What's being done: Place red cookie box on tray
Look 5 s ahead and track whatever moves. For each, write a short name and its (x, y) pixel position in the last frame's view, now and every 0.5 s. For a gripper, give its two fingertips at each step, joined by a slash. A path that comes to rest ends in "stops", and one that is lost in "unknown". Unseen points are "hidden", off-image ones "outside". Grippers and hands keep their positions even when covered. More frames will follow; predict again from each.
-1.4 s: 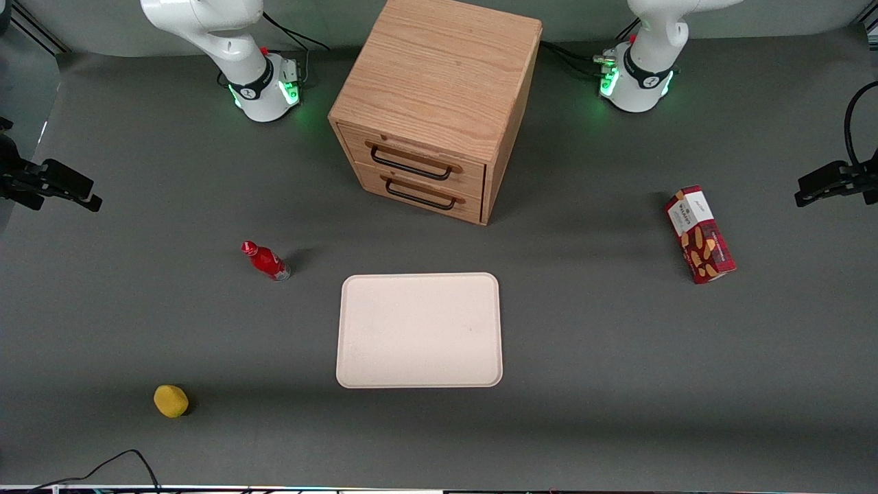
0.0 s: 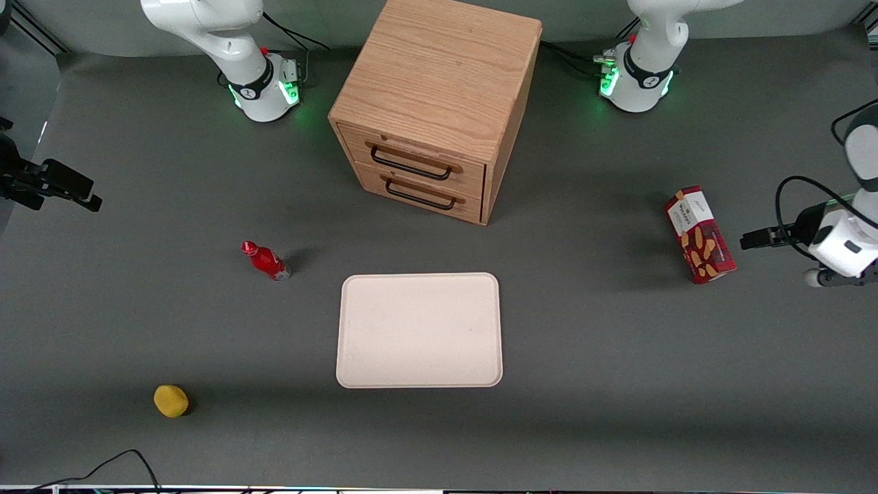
red cookie box: (701, 235) (701, 235) (701, 235) (701, 235) (710, 218) (730, 184) (710, 178) (631, 213) (552, 249) (495, 284) (477, 301)
gripper: (744, 244)/(789, 239) (709, 241)/(747, 235) (693, 240)/(729, 234) (693, 240)/(713, 237) (697, 232)/(705, 231) (733, 195)/(742, 194) (736, 164)/(747, 164) (623, 201)/(633, 199) (538, 256)/(547, 253) (488, 291)/(497, 289) (472, 304)/(480, 302)

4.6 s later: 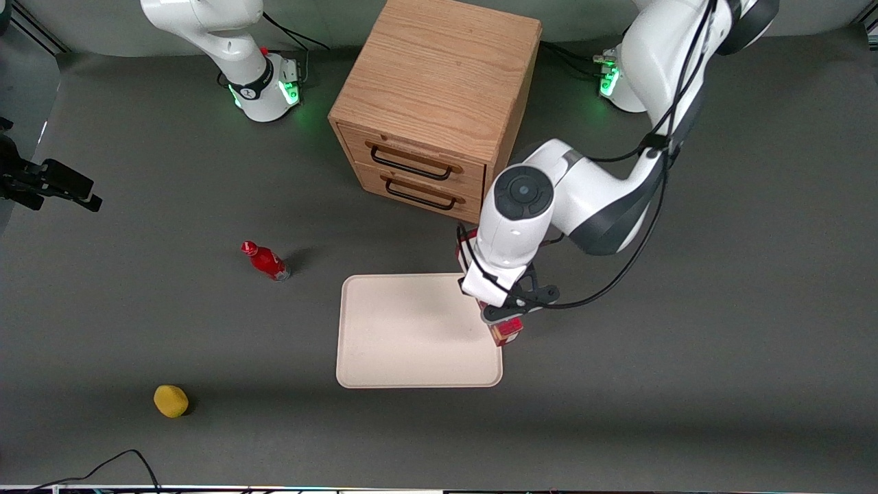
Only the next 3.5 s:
red cookie box: (490, 288) (475, 303) (475, 311) (470, 313) stops
gripper: (485, 294)/(494, 292) (471, 306)/(479, 303) (470, 316)/(478, 313) (465, 319)/(472, 316) (460, 321)/(473, 317) (451, 323)/(488, 312) (485, 306)/(530, 301) (581, 266)/(632, 268)

